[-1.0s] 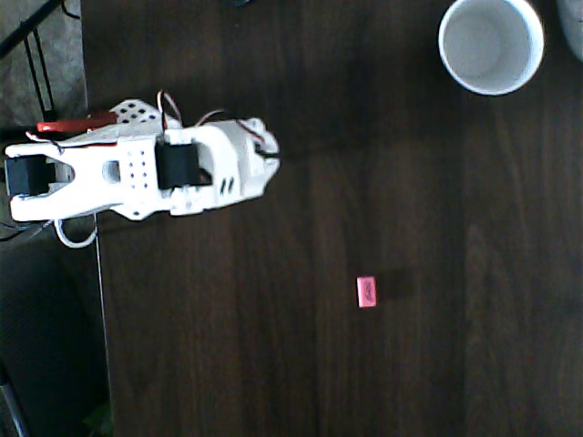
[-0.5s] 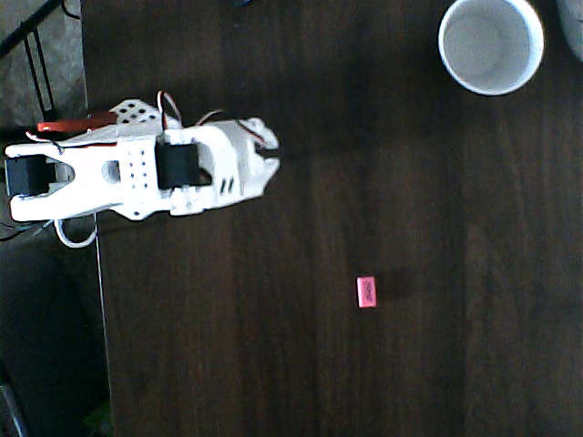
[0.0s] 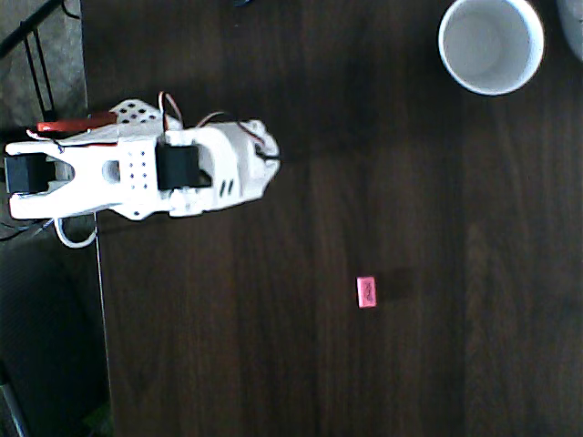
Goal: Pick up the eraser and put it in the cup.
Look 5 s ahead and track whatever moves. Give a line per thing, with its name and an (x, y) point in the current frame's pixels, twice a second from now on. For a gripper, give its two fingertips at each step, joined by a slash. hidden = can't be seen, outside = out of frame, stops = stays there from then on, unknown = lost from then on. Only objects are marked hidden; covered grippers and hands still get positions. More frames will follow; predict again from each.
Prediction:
pink eraser: (366, 291) (366, 291) (366, 291) (366, 291) (366, 291) hidden hidden (361, 291) (392, 205) (424, 119) (459, 61)
white robot gripper: (277, 151)/(278, 163) (273, 158)/(273, 169) (275, 162)/(275, 173) (318, 202)/(299, 224) (381, 244)/(351, 282) (386, 269)/(355, 305) (380, 280)/(357, 308) (371, 288)/(358, 307) (398, 196)/(392, 220) (426, 104)/(425, 133) (459, 42)/(461, 76)

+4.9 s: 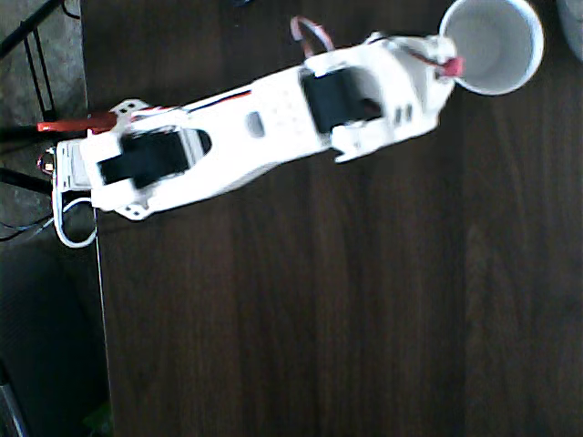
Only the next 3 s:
pink eraser: (451, 66) (486, 46) (493, 46) (480, 48) (469, 49) stops
white robot gripper: (451, 46)/(453, 81) (485, 29)/(488, 60) (489, 33)/(489, 64) (461, 59)/(454, 90) (424, 92)/(412, 121) (347, 151)/(342, 170) (302, 186)/(301, 199)

